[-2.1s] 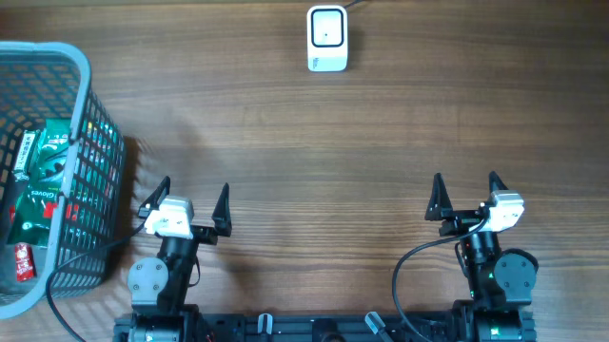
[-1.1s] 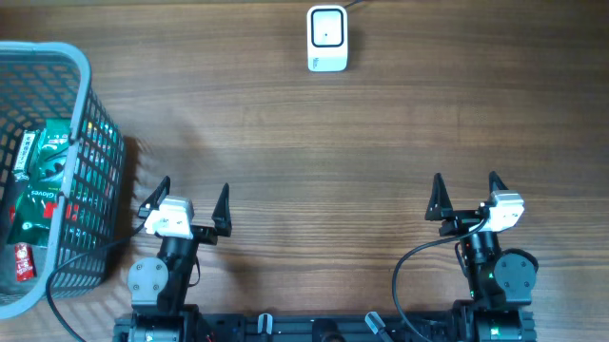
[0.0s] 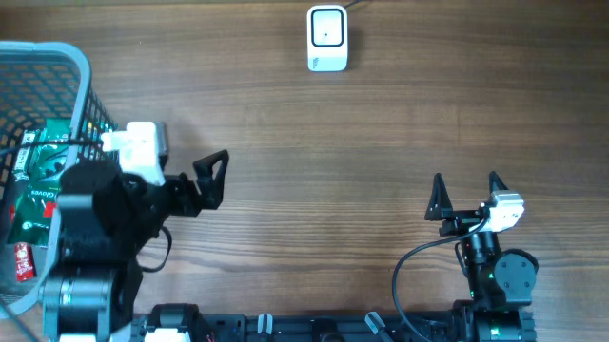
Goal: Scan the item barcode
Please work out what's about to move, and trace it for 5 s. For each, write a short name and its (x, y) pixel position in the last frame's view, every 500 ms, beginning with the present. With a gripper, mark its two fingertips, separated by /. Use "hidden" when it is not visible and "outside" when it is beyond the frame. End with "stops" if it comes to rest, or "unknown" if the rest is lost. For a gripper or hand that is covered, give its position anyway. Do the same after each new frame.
green 3M gloves packet: (53, 184) hidden (53, 184) (53, 184) (62, 179) (45, 137) (153, 121) (303, 172) (336, 222) (353, 249) (353, 249)
red Nescafe stick sachet: (21, 244) hidden (21, 244) hidden hidden hidden hidden (43, 247) (43, 247) hidden (43, 247)
left gripper: (204, 163)/(226, 151) (147, 91)/(172, 93) (24, 143)/(30, 212) (36, 178)/(36, 225) (60, 177)/(63, 207) (50, 152)/(63, 160) (142, 153)/(156, 145) (294, 166)/(297, 177) (299, 143)/(306, 170) (165, 91)/(189, 126) (45, 110)/(57, 175)

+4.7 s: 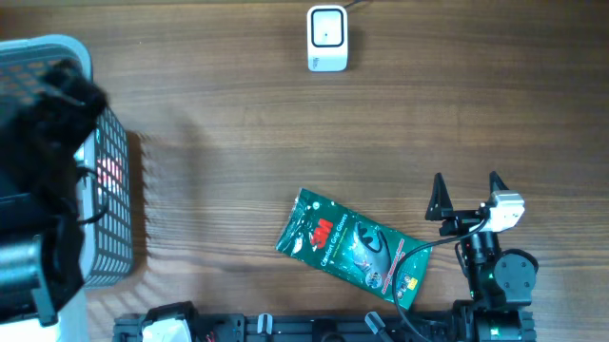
jar with green lid: hidden (57, 208) (57, 208) (59, 208) (60, 208) hidden (232, 129) (255, 162) (270, 183) stops
left gripper: (67, 63)/(101, 97) (34, 133)/(34, 215) (30, 138)/(42, 213) (49, 158)/(50, 216) (69, 179)/(57, 219) (20, 147)/(16, 185) (146, 118)/(147, 148) (267, 145)/(255, 169) (275, 112)/(284, 145) (152, 124)/(159, 184) (95, 158)/(95, 194)

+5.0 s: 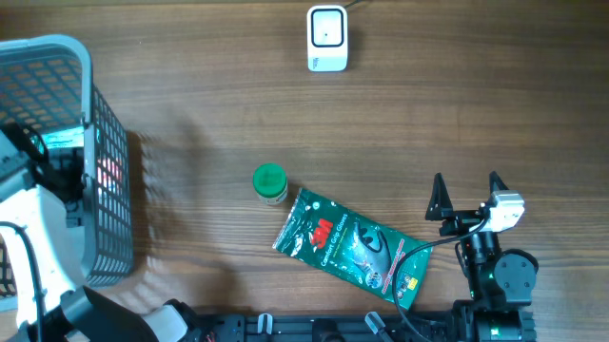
small red and white pack: (108, 173) (93, 143) (152, 110) hidden (334, 168) stops
light teal packet: (69, 146) hidden hidden (69, 146) hidden hidden (67, 145) hidden hidden (64, 181) (64, 181)
left gripper: (95, 158)/(95, 194) (81, 138)/(91, 163) (143, 113)/(152, 131) (319, 152)/(308, 171) (138, 56)/(166, 80) (81, 76)/(95, 117) (60, 113)/(57, 165) (67, 124)/(65, 160) (40, 125)/(38, 173) (29, 130)/(24, 185) (67, 154)/(55, 195)

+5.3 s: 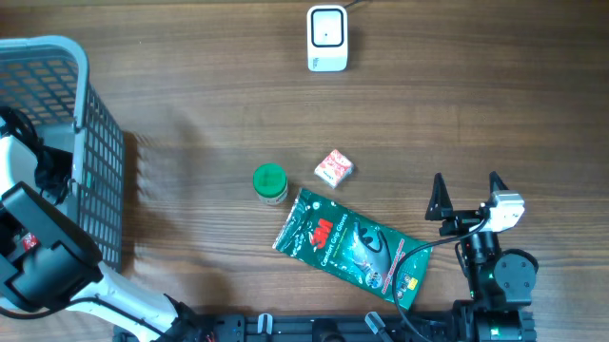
jar with green lid: (270, 183) (270, 183) (270, 183) (285, 185) stops
light teal packet: (64, 181) (34, 113) (212, 179) (239, 201) stops
red Nescafe stick sachet: (32, 243) hidden (32, 243) (32, 243) hidden (32, 243) (32, 243) (32, 243) (46, 231) (69, 201) (60, 193)
left gripper: (69, 163)/(61, 194) (19, 99)/(31, 122) (214, 166)/(217, 183) (223, 181)/(210, 189) (27, 126)/(73, 151) (8, 211)/(27, 250) (23, 192)/(22, 233) (47, 201)/(55, 239) (56, 197)/(56, 225) (50, 179)/(46, 202) (39, 160)/(29, 196)

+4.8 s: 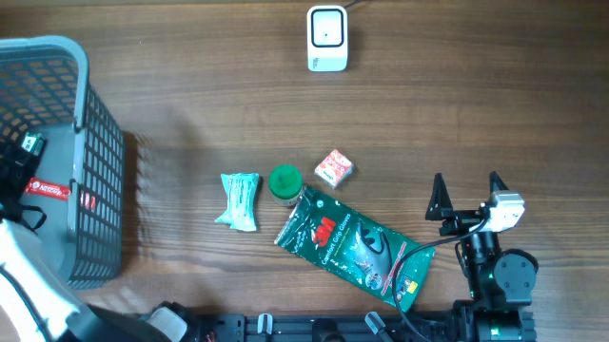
red Nescafe stick sachet: (60, 193) (60, 193) (28, 179) (52, 154) (167, 166) (212, 183) (202, 183) stops
left gripper: (29, 152)/(15, 196) (61, 177)/(57, 196) (30, 167)/(27, 185) (50, 146)/(57, 163) (166, 158)/(169, 173) (232, 113)/(242, 128) (179, 84)/(191, 107) (88, 101)/(89, 137) (34, 116)/(59, 144) (45, 129)/(62, 157) (51, 136)/(62, 163)

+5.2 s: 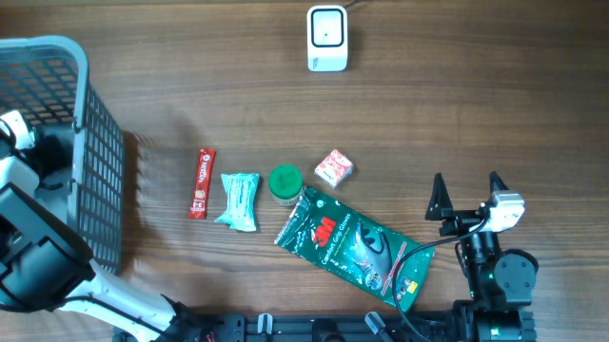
slim green and white pack: hidden hidden (40, 160) (40, 160) hidden hidden hidden hidden (251, 156) stops
left gripper: (51, 137)/(61, 163) (46, 130)/(59, 159) (32, 127)/(53, 153) (37, 132)/(56, 155) (40, 123)/(53, 149) (75, 102)/(85, 128) (177, 130)/(177, 149) (248, 122)/(246, 141) (166, 29)/(210, 69) (12, 177)/(148, 192) (30, 275)/(161, 280)
right gripper: (438, 173)/(493, 171) (438, 173)/(493, 171) (438, 173)/(493, 171) (438, 173)/(493, 171) (438, 173)/(493, 171) (438, 173)/(493, 171) (438, 173)/(493, 171) (438, 173)/(493, 171) (438, 173)/(493, 171) (430, 177)/(477, 175) (407, 189)/(428, 186)

